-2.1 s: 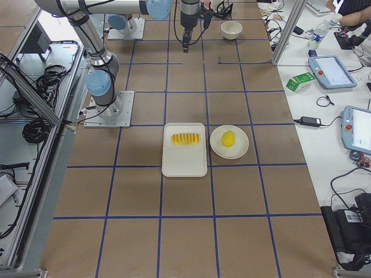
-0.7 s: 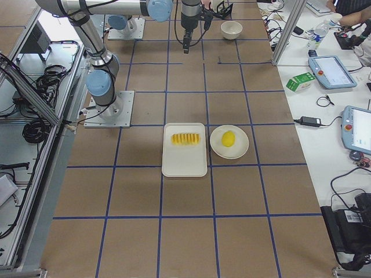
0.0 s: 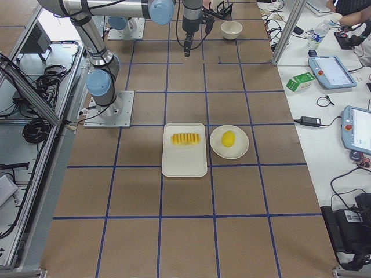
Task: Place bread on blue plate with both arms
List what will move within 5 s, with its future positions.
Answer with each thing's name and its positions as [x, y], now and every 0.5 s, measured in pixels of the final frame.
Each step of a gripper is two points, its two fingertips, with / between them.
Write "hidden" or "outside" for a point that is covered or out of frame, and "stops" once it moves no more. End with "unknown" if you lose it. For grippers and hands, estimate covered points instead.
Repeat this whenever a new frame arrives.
robot's right gripper: [190, 44]/[187, 56] [193, 53]/[190, 66] [197, 62]/[195, 76] [200, 79]/[199, 94] [205, 103]/[205, 118] [203, 117]/[202, 133] [195, 127]/[194, 141] [191, 129]/[191, 143] [190, 131]/[190, 145] [189, 134]/[188, 146] [189, 139]/[189, 141]

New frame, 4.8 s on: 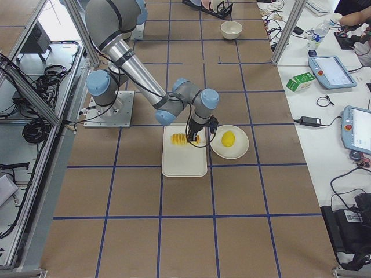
ridged yellow bread: [185, 139] [189, 133] [192, 126] [195, 108] [197, 83] [199, 61] [199, 59] [198, 56] [200, 55] [201, 55] [199, 58]
blue plate: [196, 1] hidden hidden hidden hidden hidden hidden [202, 63] [201, 64] stops
robot's left gripper: outside outside outside outside outside outside [201, 22]/[201, 22] [198, 48]/[198, 48] [196, 54]/[196, 54] [198, 42]/[202, 47] [198, 18]/[203, 25]
robot's right gripper: [189, 137]/[188, 143] [191, 136]/[191, 139] [197, 122]/[197, 125] [203, 96]/[203, 98] [203, 74]/[203, 76] [202, 60]/[202, 61] [200, 56]/[200, 57] [200, 56]/[200, 57] [205, 54]/[205, 55] stops

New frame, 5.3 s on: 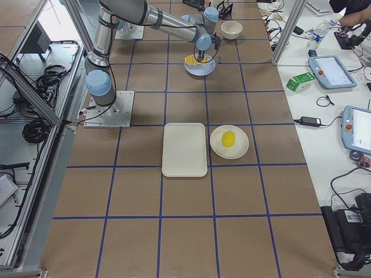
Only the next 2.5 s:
robot's left gripper: [197, 3]/[200, 10] outside stops
robot's right gripper: [199, 59]/[199, 61] [199, 58]/[198, 64] [201, 52]/[200, 62] [204, 45]/[203, 56] [204, 42]/[202, 54] [194, 41]/[190, 52]

